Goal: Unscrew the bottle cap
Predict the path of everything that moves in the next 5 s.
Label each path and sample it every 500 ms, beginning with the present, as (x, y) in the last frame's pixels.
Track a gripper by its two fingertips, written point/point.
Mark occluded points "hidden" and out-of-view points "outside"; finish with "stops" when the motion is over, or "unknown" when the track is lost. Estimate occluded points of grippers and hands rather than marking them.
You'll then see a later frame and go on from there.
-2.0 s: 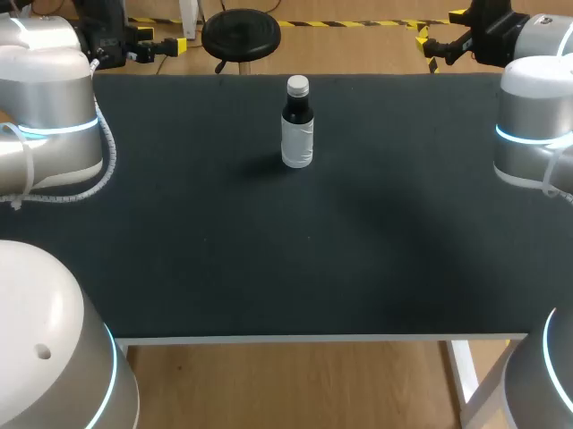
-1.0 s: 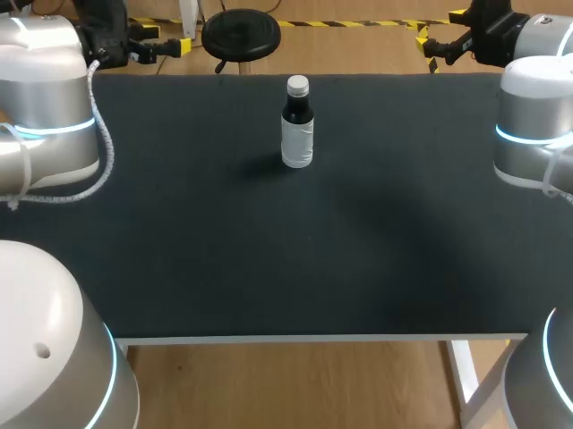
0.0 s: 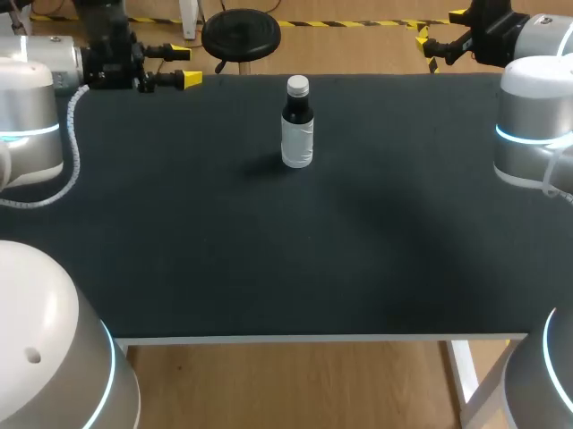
robot's left gripper: (192, 52)/(202, 72) (193, 52)/(203, 71) (210, 61)/(214, 88) (233, 72)/(234, 100) (256, 74)/(254, 100) (276, 76)/(272, 101) (290, 80)/(284, 105) (302, 82)/(294, 107) (310, 84)/(302, 109) (314, 86)/(306, 108) (312, 91)/(308, 102)

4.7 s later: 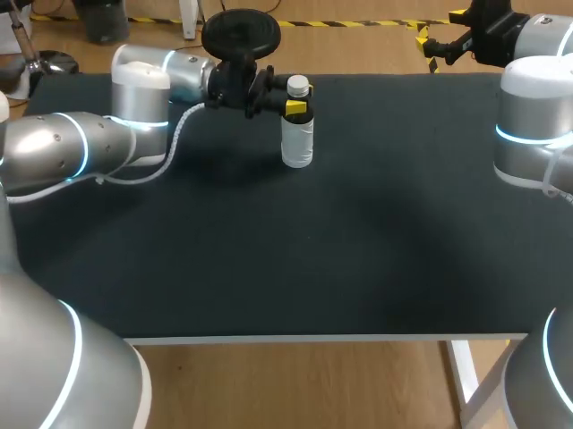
robot's right gripper: (417, 39)/(446, 16) (417, 39)/(446, 16) (417, 39)/(446, 16) (417, 39)/(446, 16) (417, 39)/(446, 16) (416, 39)/(445, 16) (397, 47)/(417, 25) (364, 65)/(377, 41) (336, 80)/(346, 54) (326, 91)/(335, 65) (326, 90)/(335, 65)

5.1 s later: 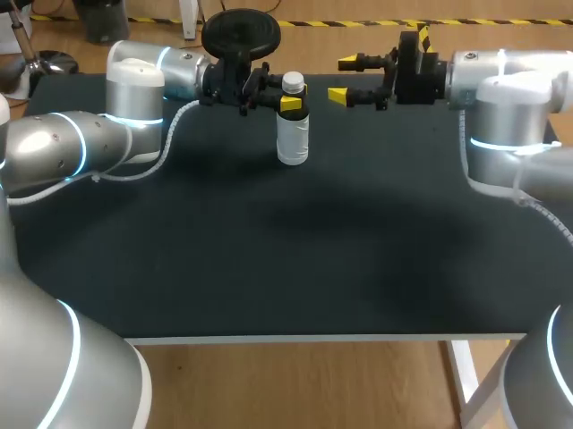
robot's right gripper: (326, 91)/(335, 65) (312, 84)/(326, 61) (288, 87)/(306, 62) (275, 88)/(298, 65) (270, 87)/(296, 68) (269, 85)/(298, 67) (267, 85)/(296, 68) (276, 80)/(289, 72) (275, 81)/(287, 72) (281, 82)/(289, 71) (278, 82)/(281, 72)

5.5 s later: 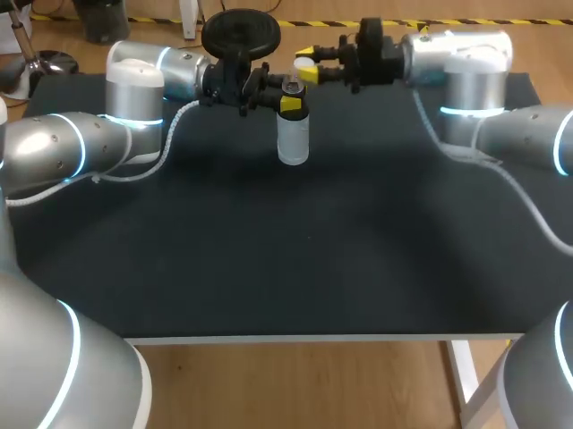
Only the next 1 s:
white bottle cap: (304, 67) (341, 88) (378, 110)
robot's right gripper: (295, 71)/(293, 58) (341, 69)/(340, 58) (367, 111)/(370, 101)

